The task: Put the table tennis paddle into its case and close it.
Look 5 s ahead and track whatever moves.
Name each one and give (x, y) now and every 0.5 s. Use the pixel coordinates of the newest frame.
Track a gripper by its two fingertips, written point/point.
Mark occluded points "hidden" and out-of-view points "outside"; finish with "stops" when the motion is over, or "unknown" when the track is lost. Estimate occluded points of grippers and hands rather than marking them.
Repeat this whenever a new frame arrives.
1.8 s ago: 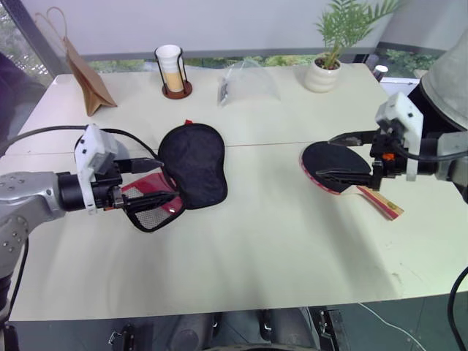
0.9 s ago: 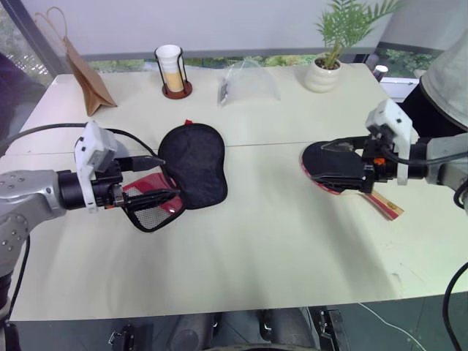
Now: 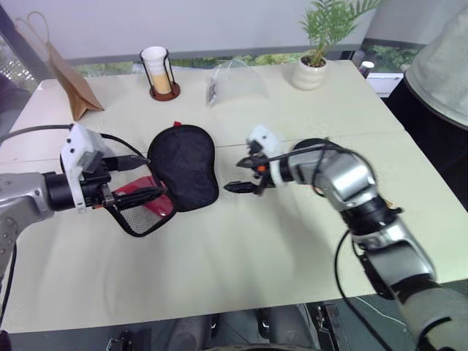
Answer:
table tennis paddle: (333, 171) (333, 171) (331, 171) (331, 171) (333, 172) (335, 172) (339, 173) (338, 172) (334, 169) (285, 172) (245, 178)
black and red paddle case: (144, 177) (143, 177) (140, 178) (156, 195) (190, 213) (216, 218) stops
blue-gray plush zipper charm: (99, 156) (98, 156) (95, 158) (107, 170) (134, 185) (156, 190) (161, 189) stops
left gripper: (151, 161)/(167, 189) (143, 162)/(162, 191) (142, 163)/(162, 193) (135, 162)/(155, 190) (133, 163)/(153, 191) (146, 168)/(163, 197) (159, 169)/(175, 198) (164, 167)/(179, 197) (167, 166)/(182, 196) (173, 168)/(187, 197) (177, 170)/(190, 200)
right gripper: (235, 165)/(223, 187) (200, 169)/(200, 194) (202, 173)/(203, 184) (223, 186)/(223, 191) (259, 200)/(257, 206) (290, 192)/(283, 205) (352, 152)/(326, 173) (362, 173)/(344, 187) (365, 183)/(353, 192) (317, 188)/(306, 197) (275, 196)/(265, 205)

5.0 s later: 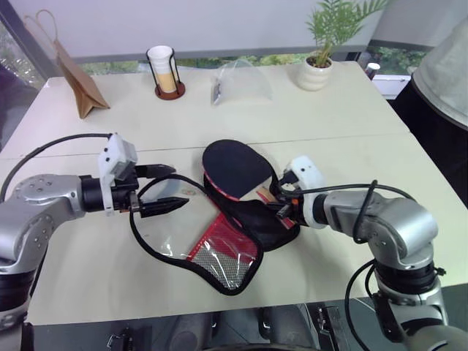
table tennis paddle: (245, 178) (241, 188) (239, 188) (241, 188) (244, 188) (246, 187) (246, 187) (246, 187) (246, 191) (247, 198) (251, 216)
black and red paddle case: (219, 218) (220, 216) (217, 218) (223, 215) (237, 206) (249, 195) (249, 196) (249, 196) (249, 200) (249, 206) (252, 225)
left gripper: (177, 170)/(190, 200) (173, 171)/(186, 200) (117, 173)/(132, 202) (147, 183)/(160, 213) (201, 185)/(211, 214) (232, 169)/(239, 191) (215, 156)/(222, 182) (191, 152)/(203, 182) (187, 155)/(200, 185) (188, 154)/(203, 185) (192, 156)/(206, 185)
right gripper: (275, 196)/(265, 205) (265, 190)/(254, 216) (275, 171)/(261, 199) (284, 159)/(269, 187) (297, 146)/(280, 174) (315, 137)/(294, 165) (304, 160)/(286, 182) (287, 184)/(273, 199) (279, 197)/(269, 209) (274, 209)/(269, 218) (274, 234)/(272, 241)

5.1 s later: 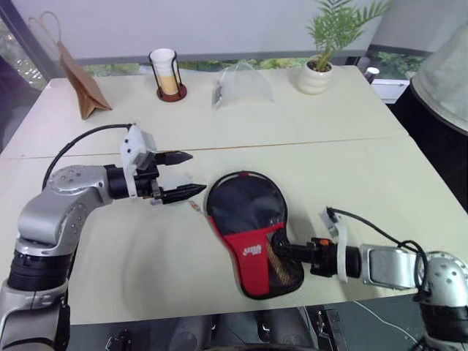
blue-gray plush zipper charm: (173, 189) (174, 190) (171, 193) (174, 191) (175, 191) (180, 184) (213, 146) (265, 145) (297, 153) (307, 167) (306, 166)
left gripper: (193, 156)/(207, 186) (194, 157)/(207, 186) (177, 160)/(189, 192) (161, 174)/(171, 206) (165, 178)/(175, 207) (181, 184)/(185, 191) (213, 146)/(216, 151) (264, 144)/(268, 149) (282, 142)/(288, 153) (263, 134)/(271, 157) (244, 167)/(244, 197)
right gripper: (275, 243)/(273, 250) (276, 258)/(273, 264) (292, 172)/(279, 197) (246, 189)/(239, 219) (236, 198)/(235, 230) (236, 198)/(235, 230) (237, 199)/(234, 231) (233, 202)/(228, 233) (237, 202)/(230, 233) (250, 194)/(245, 223) (279, 148)/(266, 178)

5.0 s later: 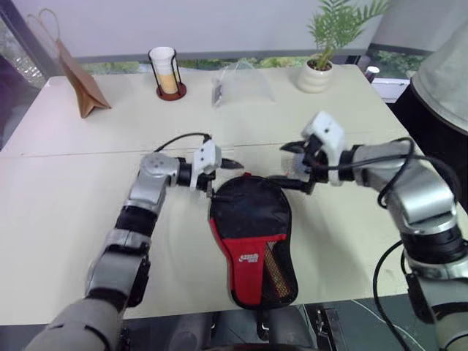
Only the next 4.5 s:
blue-gray plush zipper charm: (306, 166) (308, 162) (309, 162) (312, 164) (320, 196) (327, 231) (333, 267) (342, 312) (347, 295) (346, 261)
left gripper: (244, 167)/(244, 197) (257, 194)/(254, 226) (256, 201)/(257, 232) (258, 201)/(259, 233) (259, 201)/(261, 233) (260, 202)/(263, 234) stops
right gripper: (279, 148)/(266, 178) (309, 146)/(295, 171) (311, 151)/(297, 175) (312, 163)/(305, 172) (320, 198)/(315, 205) (327, 234)/(324, 241) (335, 269)/(332, 277) (350, 316)/(348, 325) (351, 288)/(352, 310) (342, 237)/(346, 276)

